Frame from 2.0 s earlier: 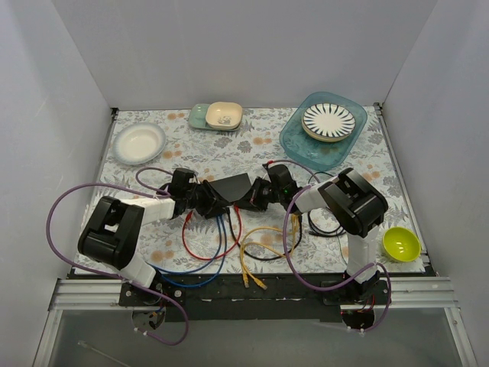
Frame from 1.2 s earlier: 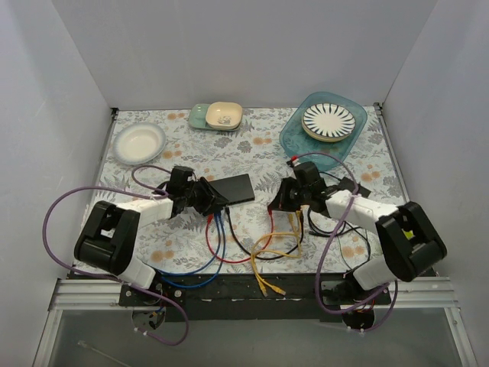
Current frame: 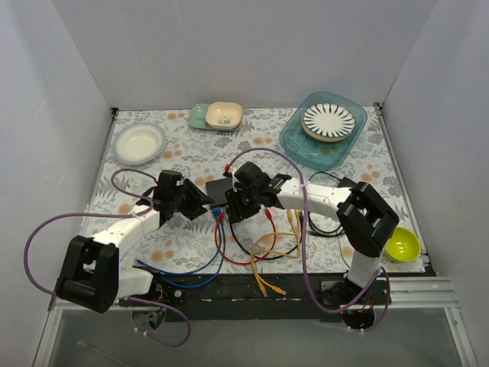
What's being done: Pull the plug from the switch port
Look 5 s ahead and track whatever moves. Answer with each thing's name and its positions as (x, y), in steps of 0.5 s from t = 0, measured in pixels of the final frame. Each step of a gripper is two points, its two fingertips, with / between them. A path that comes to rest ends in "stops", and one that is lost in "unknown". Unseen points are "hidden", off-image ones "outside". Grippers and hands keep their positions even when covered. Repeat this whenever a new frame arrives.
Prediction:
red cable: (244, 242) (244, 242) (244, 242) (244, 244) (244, 251) (251, 254) (259, 254) (261, 253) (261, 253) (259, 253) (256, 254)
yellow cable: (275, 255) (275, 255) (275, 255) (275, 255) (276, 255) (281, 255) (296, 258) (305, 260) (301, 260) stops
robot's left gripper: (206, 209)/(213, 201) (205, 212)/(212, 203) (204, 220)/(211, 211) (203, 223)/(210, 214) (203, 223)/(210, 214) (203, 222)/(210, 213) (203, 223)/(209, 214) (205, 219)/(212, 210) (209, 223)/(214, 215) (213, 219)/(218, 210) (216, 214)/(221, 205)
robot's right gripper: (231, 221)/(238, 217) (273, 207)/(289, 203) (273, 226)/(289, 220) (265, 216)/(274, 213) (259, 226)/(259, 226) (274, 203)/(274, 203) (315, 224)/(315, 224) (262, 188)/(274, 185) (243, 178)/(245, 177) (231, 171)/(233, 172) (242, 181)/(246, 182)

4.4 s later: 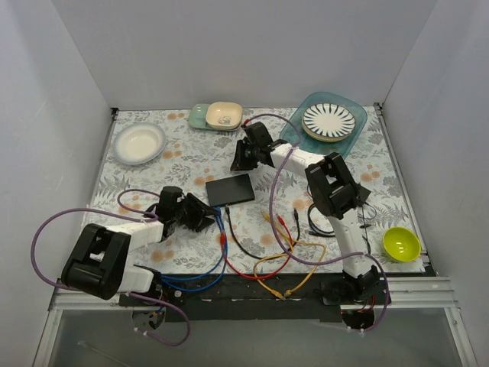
black network switch: (230, 190) (234, 193) (238, 195) (242, 197) (243, 197) (243, 197) (243, 196) (245, 195) (246, 195) (244, 195) (239, 195)
robot's left gripper: (213, 220)/(217, 211) (217, 214)/(221, 206) (211, 212)/(217, 204) (215, 211)/(220, 205) (218, 210)/(222, 206) (219, 210)/(222, 206) (220, 209)/(223, 203) (221, 208)/(223, 205) (222, 208)/(223, 205) (221, 209)/(222, 206) (217, 215)/(219, 212)
robot's right gripper: (231, 169)/(233, 169) (241, 181)/(244, 182) (237, 184)/(240, 184) (237, 199)/(238, 199) (236, 199)/(237, 200) (236, 199)/(237, 199) (236, 199)/(237, 200) (236, 199)/(237, 200) (236, 200)/(237, 200) (238, 220)/(239, 220) (236, 216)/(237, 216)

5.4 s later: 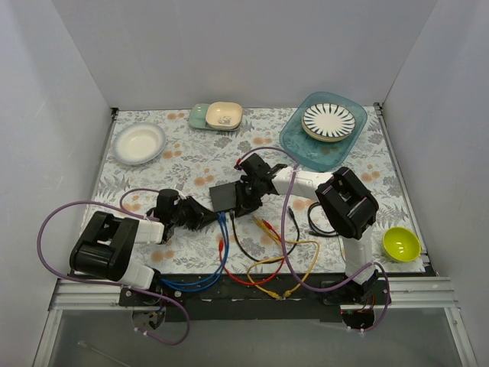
black network switch: (233, 196) (240, 193) (241, 193) (243, 195) stops
robot's left gripper: (217, 218)/(218, 216) (221, 214)/(223, 212) (221, 214)/(226, 207) stops
robot's right gripper: (236, 215)/(237, 214) (225, 171)/(230, 171) (238, 178)/(241, 178) stops

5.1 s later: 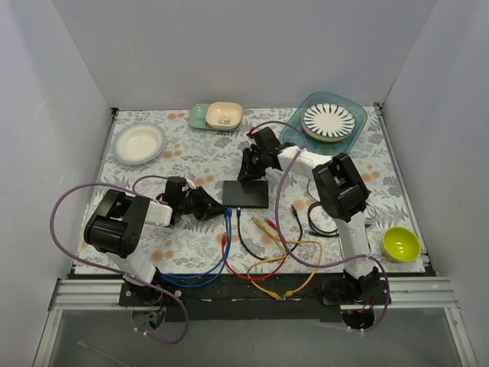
black network switch: (245, 194) (246, 193) (245, 193) (240, 188) (244, 185) (248, 183) (252, 182) (252, 182) (251, 180) (250, 179) (248, 178)
black network cable: (270, 240) (270, 240) (270, 239) (271, 235) (272, 234) (273, 233) (274, 232) stops
blue cable: (202, 258) (202, 258) (202, 257) (204, 255) (206, 252) (207, 250) (209, 248) stops
blue cable: (204, 265) (204, 264) (204, 263) (207, 260) (208, 256) (210, 254) (212, 252) stops
robot's left gripper: (223, 211)/(225, 208) (224, 210)/(226, 207) (224, 209)/(225, 207) (222, 220)/(223, 219) (215, 220)/(217, 217) (224, 190)/(228, 185) (228, 185)/(232, 180) (243, 167)/(247, 163) (245, 183)/(249, 180) stops
robot's right gripper: (238, 180)/(241, 180) (237, 186)/(240, 186) (231, 206)/(234, 206) (230, 207)/(233, 207) (235, 204)/(240, 203) (250, 204)/(257, 205) (245, 199)/(250, 201) (243, 197)/(248, 200) (246, 196)/(250, 200) (247, 192)/(249, 195) (247, 192)/(247, 192)

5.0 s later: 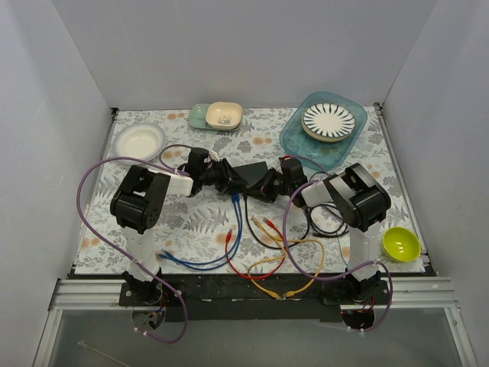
black network switch: (248, 178) (247, 178) (247, 176) (247, 175) (246, 184) (245, 196) stops
black network cable: (275, 229) (275, 228) (274, 226) (274, 226) (278, 231) (283, 237) (283, 237) (283, 237) (283, 237) (283, 239) (285, 245)
blue cable: (211, 245) (210, 245) (209, 242) (209, 242) (216, 253) (226, 268) stops
blue cable: (214, 249) (213, 249) (212, 247) (212, 246) (220, 258) (230, 273) stops
robot's left gripper: (244, 187)/(248, 184) (245, 190)/(248, 187) (234, 161)/(237, 157) (238, 156)/(242, 152) (238, 181)/(242, 178) (232, 176)/(236, 171) (243, 197)/(247, 193) (243, 198)/(246, 195) (242, 201)/(245, 198) stops
robot's right gripper: (247, 192)/(247, 192) (246, 193)/(246, 193) (250, 203)/(250, 204) (259, 206)/(261, 206) (256, 201)/(264, 204) (253, 210)/(259, 212) (247, 214)/(252, 215) (245, 211)/(248, 213) (245, 211)/(245, 211) (245, 215)/(245, 215) (252, 228)/(252, 228)

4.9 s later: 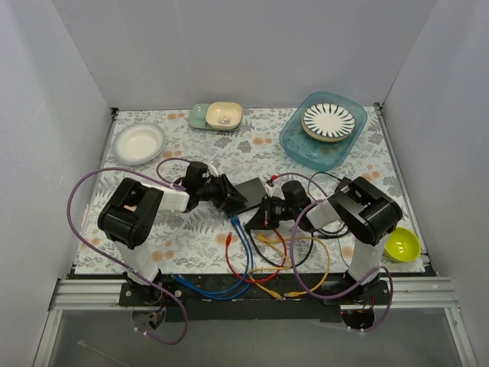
black network switch: (245, 197) (245, 197) (245, 198) (242, 200) (243, 197) (243, 196) (243, 195) (243, 195) (240, 193) (239, 192) (236, 191)
robot's left gripper: (243, 204)/(247, 200) (239, 201)/(242, 197) (235, 199)/(239, 195) (234, 199)/(238, 195) (234, 200)/(238, 196) (234, 201)/(238, 197) (229, 189)/(233, 185) (231, 194)/(234, 190) stops
robot's right gripper: (247, 227)/(247, 227) (261, 214)/(266, 215) (239, 218)/(245, 218) (232, 220)/(237, 221) (232, 216)/(236, 218) (232, 211)/(237, 215) (233, 211)/(238, 214) (235, 210)/(239, 212) (233, 209)/(234, 210) (232, 209)/(235, 210) (227, 209)/(227, 209)

